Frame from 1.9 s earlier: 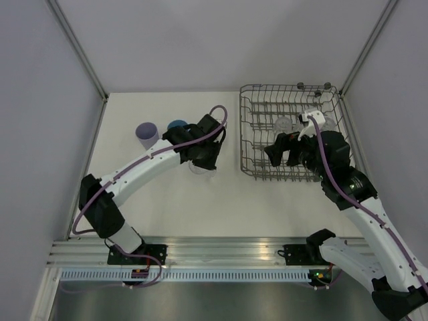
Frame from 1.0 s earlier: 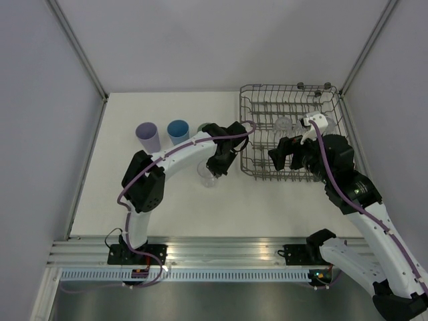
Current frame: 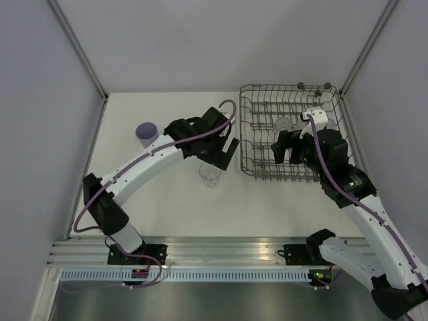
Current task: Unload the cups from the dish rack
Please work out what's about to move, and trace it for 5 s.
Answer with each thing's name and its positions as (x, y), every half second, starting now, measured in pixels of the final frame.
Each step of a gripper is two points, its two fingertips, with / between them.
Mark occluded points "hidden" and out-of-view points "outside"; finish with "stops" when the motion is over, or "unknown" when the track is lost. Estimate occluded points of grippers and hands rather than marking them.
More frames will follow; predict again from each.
clear plastic cup: (284, 128) hidden (284, 128) (284, 128) (284, 128) (284, 128) (277, 113) (254, 113) (227, 129) (222, 137) (216, 141)
robot's left gripper: (204, 155)/(226, 166) (165, 147)/(191, 151) (145, 158)/(172, 161) (150, 161)/(177, 166) (154, 163)/(179, 168) (154, 163)/(180, 169) (159, 161)/(184, 167) (186, 145)/(204, 155) (209, 139)/(218, 153) (218, 147)/(220, 153) (217, 150)/(217, 150)
robot's right gripper: (272, 145)/(297, 140) (269, 136)/(293, 133) (274, 120)/(297, 118) (272, 122)/(293, 120) (275, 126)/(291, 125) (277, 126)/(292, 124) (277, 107)/(294, 106) (259, 108)/(269, 105) (239, 130)/(239, 122) (235, 140)/(232, 130) (232, 140)/(235, 126)

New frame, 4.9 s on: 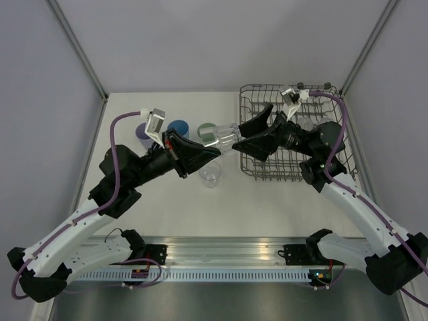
clear plastic cup: (221, 139) (192, 147) (166, 162) (175, 174) (178, 177) (180, 176) stops
robot's left gripper: (219, 150)/(219, 150) (191, 150)/(191, 150) (178, 167)/(178, 167) (186, 179)/(186, 179) (190, 177)/(190, 177) (189, 178)/(189, 178) (191, 178)/(192, 179) (185, 173)/(196, 175) (166, 152)/(190, 157) (130, 159)/(157, 159) (136, 161)/(163, 161)
robot's right gripper: (233, 144)/(232, 130) (241, 139)/(257, 127) (249, 142)/(268, 131) (253, 143)/(273, 132) (255, 145)/(275, 134) (257, 146)/(278, 134) (257, 148)/(278, 136) (257, 147)/(278, 136) (272, 128)/(297, 127) (299, 122)/(323, 124) (294, 122)/(316, 122)

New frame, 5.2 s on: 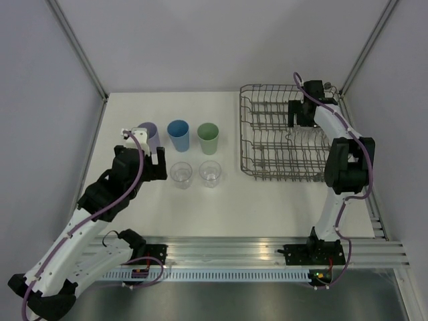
clear plastic cup: (304, 128) (304, 128) (304, 127) (302, 123) (283, 116) (253, 125) (228, 141) (216, 144) (197, 144) (164, 151) (152, 166)
robot's left gripper: (138, 161)/(164, 162) (142, 161)/(168, 162) (144, 161)/(169, 163) (144, 161)/(169, 163) (163, 153)/(185, 157) (197, 138)/(208, 145) (213, 139)/(213, 146) (215, 146)/(215, 146) (194, 143)/(194, 143) (164, 152)/(164, 152) (162, 167)/(162, 167)
robot's right gripper: (293, 127)/(315, 126) (296, 130)/(316, 130) (297, 128)/(314, 128) (300, 120)/(317, 121) (281, 112)/(295, 114) (255, 124)/(260, 121) (233, 146)/(232, 138) (229, 147)/(229, 137) (234, 140)/(247, 130) (243, 149)/(261, 140) (248, 156)/(266, 145)

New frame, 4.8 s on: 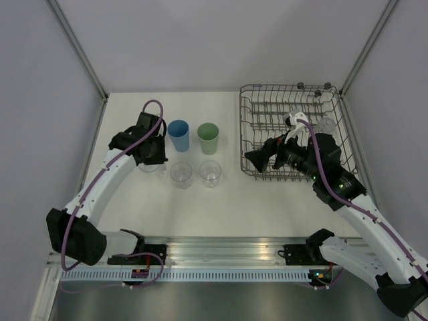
clear plastic cup: (152, 162) (152, 171) (153, 178) stops
robot's left gripper: (162, 161)/(162, 161) (162, 170)/(162, 170) (163, 176)/(163, 176) (165, 174)/(165, 174) (162, 174)/(167, 174) (146, 162)/(170, 161) (117, 155)/(144, 151) (120, 167)/(145, 163) (123, 165)/(147, 161) (125, 164)/(149, 161) (126, 164)/(150, 161)
robot's right gripper: (246, 153)/(264, 143) (251, 158)/(270, 146) (254, 159)/(274, 146) (256, 163)/(275, 149) (255, 163)/(275, 149) (260, 150)/(283, 142) (294, 131)/(320, 133) (309, 119)/(333, 124) (314, 115)/(336, 117) (318, 119)/(341, 121) (315, 128)/(334, 130)

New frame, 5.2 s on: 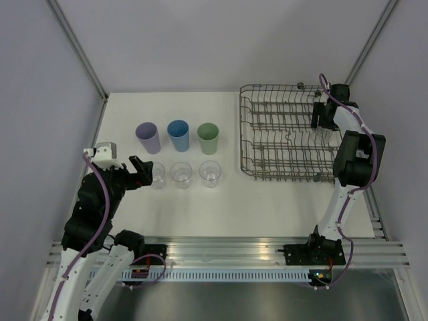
clear plastic cup: (325, 128) (326, 126) (328, 121) (299, 111) (254, 110) (206, 131) (187, 148) (187, 150) (181, 149) (169, 148) (141, 153)
robot's left gripper: (127, 164)/(151, 161) (127, 164)/(151, 162) (127, 164)/(151, 161) (128, 164)/(152, 162) (156, 157)/(175, 160) (183, 144)/(187, 152) (185, 149)/(185, 151) (185, 153)/(185, 153) (186, 156)/(186, 156) (173, 146)/(173, 146) (149, 154)/(149, 154)
robot's right gripper: (316, 128)/(334, 130) (318, 126)/(336, 128) (323, 114)/(342, 117) (306, 94)/(323, 98) (252, 105)/(262, 106) (204, 133)/(207, 127) (186, 151)/(186, 142) (187, 152)/(189, 143) (188, 152)/(189, 142) (211, 129)/(223, 115) (230, 136)/(247, 121)

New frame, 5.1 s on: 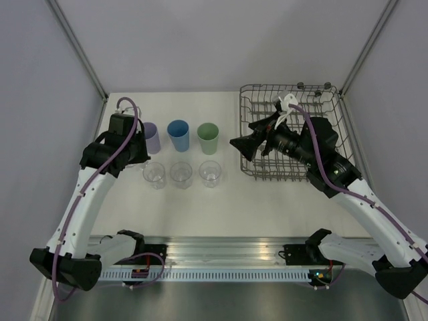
clear plastic cup: (135, 154) (122, 163) (122, 170) (124, 177) (126, 179) (126, 177) stops
robot's left gripper: (144, 155)/(144, 155) (132, 157)/(132, 157) (130, 164)/(130, 164) (133, 170)/(133, 170) (134, 172)/(134, 172) (135, 172)/(135, 172) (137, 170)/(137, 170) (136, 174)/(140, 171) (127, 163)/(137, 157) (102, 145)/(125, 133) (93, 165)/(122, 159)
robot's right gripper: (231, 140)/(249, 125) (242, 151)/(259, 133) (247, 158)/(264, 139) (251, 161)/(266, 140) (250, 165)/(265, 143) (250, 164)/(265, 142) (249, 164)/(265, 143) (249, 165)/(264, 143) (249, 165)/(265, 143) (269, 144)/(295, 136) (298, 144)/(329, 141)

